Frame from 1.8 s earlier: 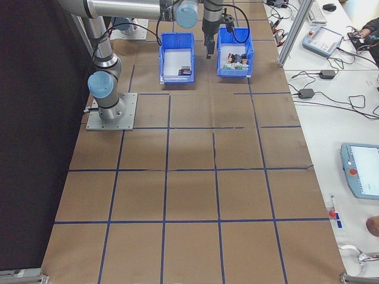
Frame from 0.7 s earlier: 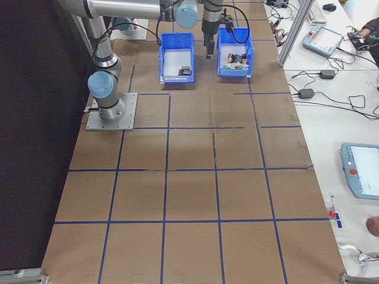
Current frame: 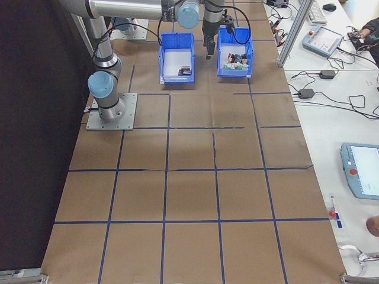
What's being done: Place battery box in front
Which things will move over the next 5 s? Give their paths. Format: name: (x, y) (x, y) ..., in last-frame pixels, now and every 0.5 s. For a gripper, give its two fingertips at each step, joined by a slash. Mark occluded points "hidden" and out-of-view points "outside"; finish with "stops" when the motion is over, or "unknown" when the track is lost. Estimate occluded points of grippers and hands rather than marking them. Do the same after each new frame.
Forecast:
blue bin with colorful push buttons: (235, 53) (235, 53) (235, 53) (235, 53) (235, 53) (235, 53) (236, 52) (238, 51) (240, 50) (241, 64) (243, 81)
robot's left gripper: outside outside (155, 7)/(167, 10) (148, 16)/(161, 17) (151, 19)/(165, 19) (156, 28)/(169, 28) (156, 40)/(169, 40) (157, 47)/(171, 46) (156, 49)/(169, 49) (156, 54)/(167, 54) (162, 57)/(163, 57)
robot's right gripper: (206, 46)/(208, 59) (212, 46)/(217, 58) (220, 40)/(233, 49) (221, 36)/(236, 40) (216, 35)/(230, 37) (213, 44)/(227, 44) (215, 47)/(228, 47) (219, 44)/(226, 44) (223, 41)/(227, 41) (230, 47)/(235, 46) (226, 69)/(232, 69)

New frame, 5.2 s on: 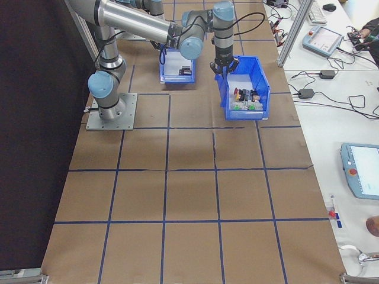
blue bin with batteries: (177, 58) (186, 46) (199, 35) (215, 29) (225, 37) (236, 46) (239, 51) (238, 52) (236, 54) stops
blue bin with colorful push buttons: (243, 88) (233, 95) (226, 100) (225, 101) (224, 101) (224, 102) (219, 101) (211, 99) (203, 98) (197, 92) (194, 82)
robot's left gripper: (164, 58)/(164, 58) (170, 51)/(170, 51) (185, 31)/(185, 31) (204, 24)/(204, 24) (217, 37)/(218, 37) (223, 49)/(224, 49) (222, 50)/(227, 49) (213, 39)/(226, 38) (203, 7)/(215, 10) outside outside
robot's right gripper: (222, 77)/(228, 77) (208, 90)/(213, 89) (203, 91)/(208, 90) (202, 91)/(207, 91) (202, 92)/(207, 91) (202, 92)/(207, 91) (201, 92)/(206, 91) (200, 92)/(205, 92) (186, 91)/(191, 91) (177, 81)/(181, 81) (172, 74)/(177, 74)

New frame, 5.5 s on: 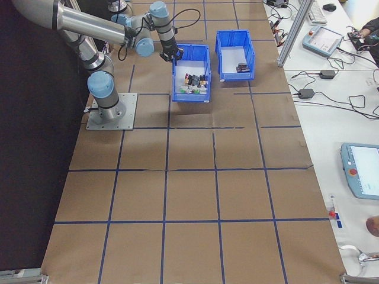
blue bin with colorful push buttons: (191, 73) (192, 68) stops
robot's right gripper: (174, 66)/(178, 65) (175, 60)/(179, 59) (176, 58)/(180, 57) (175, 56)/(179, 55) (173, 55)/(182, 54) (171, 47)/(186, 49) (185, 46)/(197, 54) (200, 43)/(205, 54) (203, 46)/(204, 58) stops

